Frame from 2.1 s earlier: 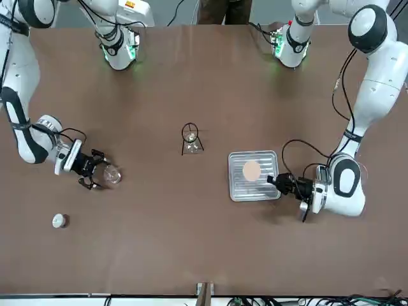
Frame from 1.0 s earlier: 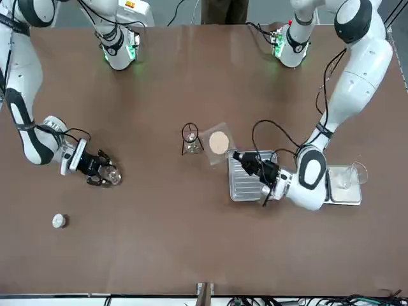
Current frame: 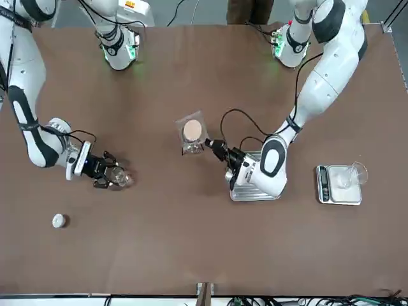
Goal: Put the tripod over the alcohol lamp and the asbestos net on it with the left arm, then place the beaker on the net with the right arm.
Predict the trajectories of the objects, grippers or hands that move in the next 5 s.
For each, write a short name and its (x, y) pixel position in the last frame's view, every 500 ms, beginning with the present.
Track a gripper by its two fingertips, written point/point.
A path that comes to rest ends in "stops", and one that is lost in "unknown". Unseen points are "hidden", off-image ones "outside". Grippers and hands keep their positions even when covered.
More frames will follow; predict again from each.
clear glass beaker: (122, 177) (122, 180) (129, 175) (139, 168) (142, 166) (147, 162) (154, 156) (166, 147) (178, 137) (187, 129) (188, 127)
left gripper: (124, 169)/(119, 185) (127, 171)/(122, 188) (134, 166)/(130, 184) (144, 158)/(140, 177) (147, 155)/(144, 174) (152, 153)/(148, 171) (158, 147)/(155, 166) (169, 136)/(166, 156) (180, 127)/(177, 146) (190, 120)/(186, 137) (191, 117)/(186, 136)
right gripper: (206, 141)/(205, 143) (201, 140)/(201, 142) (203, 141)/(202, 143) (202, 140)/(201, 143) (202, 140)/(201, 143) (202, 140)/(201, 143) (203, 139)/(202, 145) (211, 148)/(214, 158) (228, 158)/(237, 172) (254, 160)/(266, 177) (279, 157)/(296, 173)

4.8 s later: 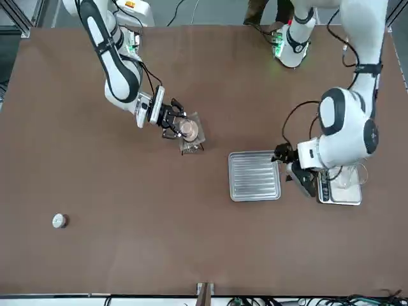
right gripper: (272, 159)/(286, 179) (289, 153)/(310, 165) (304, 142)/(330, 147) (317, 128)/(346, 127) (324, 131)/(352, 133) (323, 132)/(351, 133) (321, 132)/(349, 132) (323, 131)/(352, 132) (326, 130)/(354, 132) (329, 129)/(358, 131) (334, 130)/(362, 132)

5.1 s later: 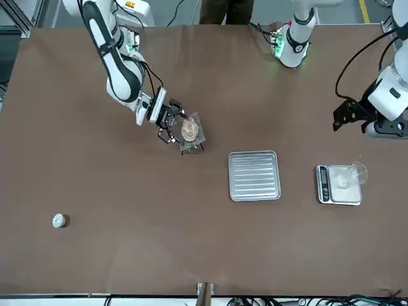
left gripper: (188, 118)/(180, 142) (182, 119)/(172, 143) (162, 130)/(148, 154) (136, 145)/(119, 169) (116, 155)/(99, 181) (107, 168)/(83, 190) (94, 180)/(68, 187) (83, 166)/(58, 168) (72, 159)/(47, 158) (66, 150)/(39, 149) (62, 140)/(34, 139)
right gripper: (335, 130)/(363, 132) (347, 131)/(376, 132) (344, 130)/(373, 131) (342, 125)/(371, 128) (342, 125)/(371, 128) (343, 125)/(371, 128) stops

